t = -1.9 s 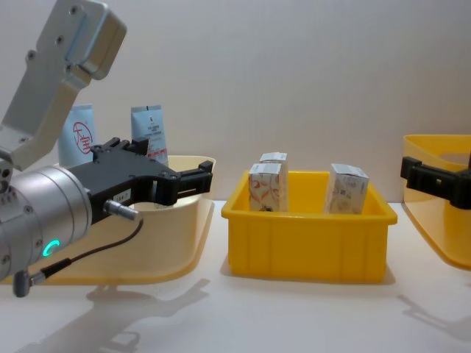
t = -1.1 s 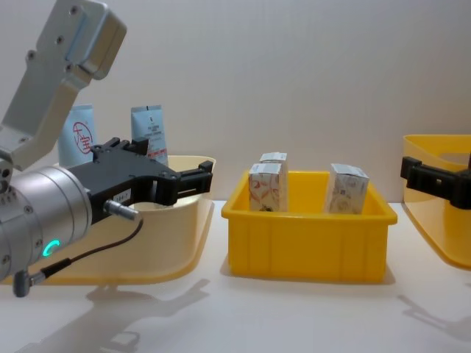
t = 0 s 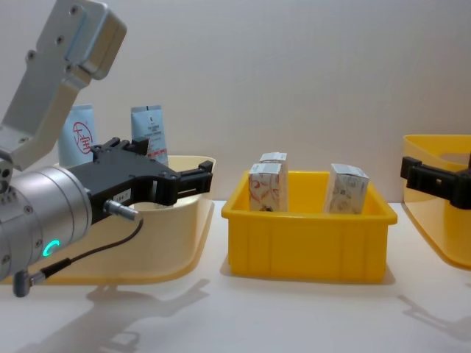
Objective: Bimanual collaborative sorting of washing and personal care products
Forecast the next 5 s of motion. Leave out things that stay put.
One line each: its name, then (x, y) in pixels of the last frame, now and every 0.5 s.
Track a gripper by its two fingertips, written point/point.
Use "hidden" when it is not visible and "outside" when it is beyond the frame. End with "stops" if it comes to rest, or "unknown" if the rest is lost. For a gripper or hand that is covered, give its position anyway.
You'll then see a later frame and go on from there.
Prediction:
light blue and white cosmetic tube: (152, 174) (152, 174) (152, 174) (152, 174) (152, 174) (152, 174) (152, 174) (152, 174) (155, 173) (149, 173) (152, 160)
left gripper: (141, 147)/(208, 175) (141, 147)/(208, 175) (141, 147)/(208, 175) (140, 147)/(206, 175) (135, 147)/(200, 175) (110, 151)/(176, 174) (107, 150)/(170, 165) (113, 149)/(172, 159) (124, 150)/(174, 155) (147, 152)/(166, 154) (150, 140)/(167, 141)

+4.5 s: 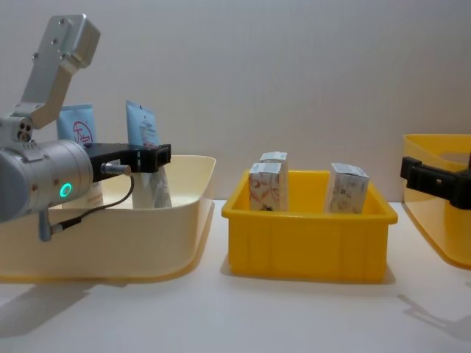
light blue and white cosmetic tube: (149, 173) (152, 160) (154, 148) (154, 121) (166, 90) (201, 93) (231, 96) (262, 100) (279, 102) (285, 102) (286, 102)
left gripper: (147, 152)/(166, 154) (150, 140)/(167, 141) (153, 127)/(169, 128) (155, 101)/(169, 100) (166, 68)/(181, 65) (202, 68)/(217, 65) (234, 69)/(249, 65) (266, 69)/(281, 65) (283, 69)/(299, 64) (289, 68)/(305, 64) (291, 68)/(306, 64)
right gripper: (405, 168)/(470, 160) (405, 168)/(470, 160) (405, 168)/(470, 160) (405, 168)/(470, 160) (405, 168)/(470, 160) (405, 168)/(470, 160) (405, 168)/(470, 160) (405, 168)/(470, 160) (407, 164)/(470, 159) (414, 152)/(470, 150) (394, 140)/(453, 142)

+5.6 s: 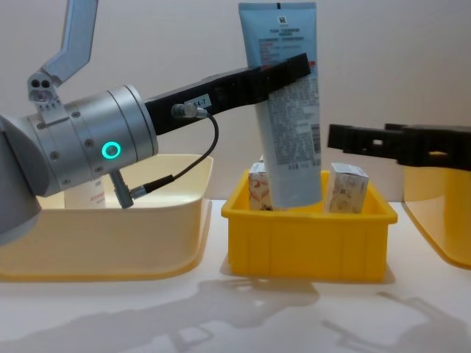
light blue and white cosmetic tube: (287, 102) (287, 102) (287, 102) (284, 103) (284, 104) (285, 105) (315, 78) (380, 38) (441, 11) hidden hidden
left gripper: (291, 68)/(307, 64) (291, 68)/(307, 64) (291, 68)/(307, 64) (291, 68)/(307, 64) (287, 68)/(311, 63) (276, 68)/(321, 61) (272, 68)/(325, 60) stops
right gripper: (331, 136)/(389, 133) (280, 146)/(337, 139) (250, 162)/(308, 153) (248, 165)/(283, 160) (246, 166)/(265, 161) (245, 167)/(264, 162) (273, 142)/(290, 140) (335, 102)/(350, 103) (398, 73)/(414, 77) outside outside

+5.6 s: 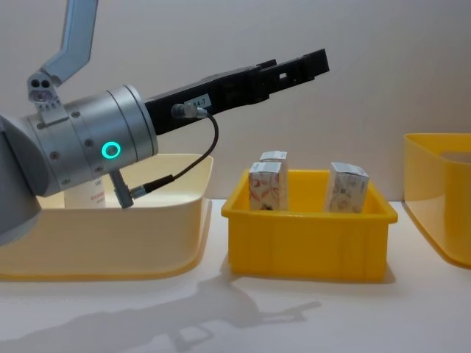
left gripper: (272, 68)/(325, 60) (272, 68)/(325, 60) (272, 68)/(325, 60) (272, 68)/(325, 60) (270, 71)/(323, 64) (252, 96)/(307, 95) (222, 125)/(280, 134) (187, 141)/(249, 159) (162, 147)/(226, 171) (153, 147)/(218, 173) (145, 147)/(211, 174)
right gripper: outside outside outside outside outside (455, 85)/(470, 92) (426, 133)/(470, 132) (406, 165)/(470, 159) (394, 167)/(458, 160) (366, 168)/(427, 161) (337, 169)/(396, 161)

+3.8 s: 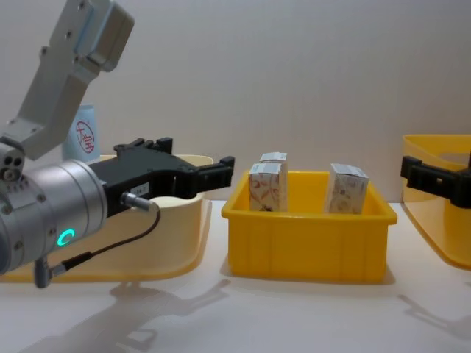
small white patterned carton: (344, 207) (344, 207) (344, 207) (344, 207) (344, 207) (344, 207) (344, 207) (344, 207) (340, 207) (344, 193) (368, 132)
left gripper: (166, 147)/(229, 171) (157, 147)/(221, 172) (148, 147)/(214, 174) (141, 147)/(208, 175) stops
right gripper: (405, 167)/(470, 160) (377, 168)/(440, 161) (349, 169)/(408, 161) (325, 171)/(382, 162) (318, 176)/(377, 167) (314, 180)/(374, 172) (317, 183)/(378, 178) (316, 186)/(370, 182) (325, 187)/(350, 183) (329, 171)/(355, 168) (357, 109)/(383, 108)

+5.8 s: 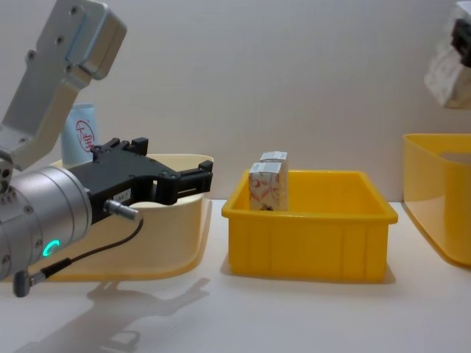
right gripper: (457, 32)/(470, 33) outside outside outside outside outside (469, 142)/(470, 141) (455, 110)/(470, 112) (443, 91)/(470, 93) (435, 110)/(470, 110) (426, 129)/(470, 126)

